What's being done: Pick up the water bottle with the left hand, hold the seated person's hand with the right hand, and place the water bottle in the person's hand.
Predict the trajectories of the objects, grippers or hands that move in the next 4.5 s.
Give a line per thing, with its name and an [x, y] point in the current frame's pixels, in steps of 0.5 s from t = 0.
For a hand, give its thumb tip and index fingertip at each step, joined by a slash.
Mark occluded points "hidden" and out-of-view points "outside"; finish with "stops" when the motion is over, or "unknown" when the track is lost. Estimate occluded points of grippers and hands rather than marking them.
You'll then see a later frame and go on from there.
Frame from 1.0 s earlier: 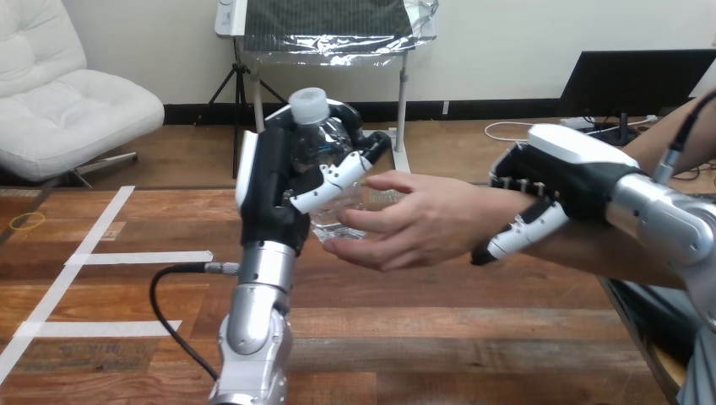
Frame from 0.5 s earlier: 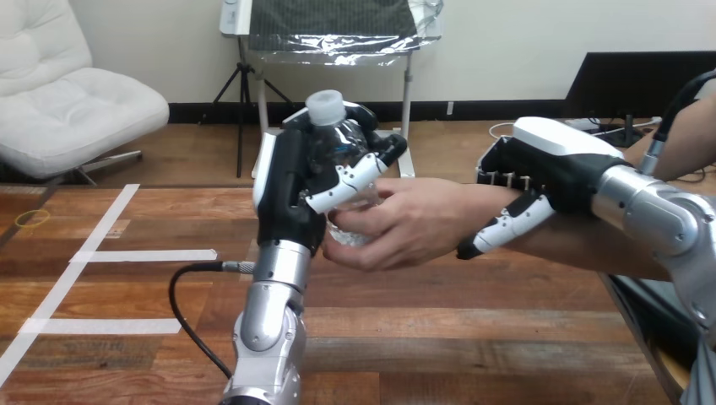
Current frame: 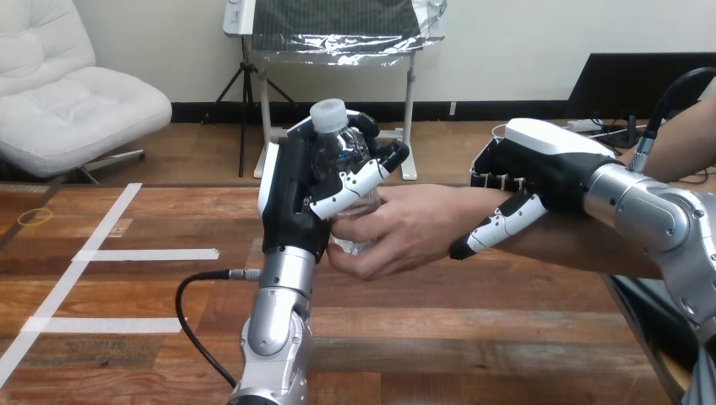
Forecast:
clear water bottle with white cap: [343, 177] [344, 183] [344, 188] [347, 190] [354, 188] [365, 171] [369, 173] [371, 183] [376, 189] [379, 192]
left robot hand: [403, 148]/[375, 125] [402, 153]/[375, 133] [402, 158]/[374, 138] [405, 162]/[379, 139] [411, 160]/[385, 129] [416, 134]/[388, 85] [389, 103]/[380, 53] [342, 88]/[358, 44] [295, 97]/[327, 57] [267, 103]/[309, 65]
right robot hand: [453, 253]/[474, 183] [454, 254]/[474, 187] [453, 253]/[475, 189] [455, 254]/[477, 192] [459, 256]/[479, 194] [459, 255]/[473, 194] [465, 248]/[459, 195] [477, 237]/[449, 190] [494, 224]/[457, 177] [503, 217]/[462, 169]
human hand: [373, 192]/[332, 227] [372, 197]/[332, 232] [372, 200]/[333, 236] [375, 203]/[336, 238] [381, 202]/[340, 235] [387, 190]/[345, 217] [390, 192]/[347, 218] [394, 200]/[349, 227] [399, 204]/[353, 232] [402, 206]/[356, 235]

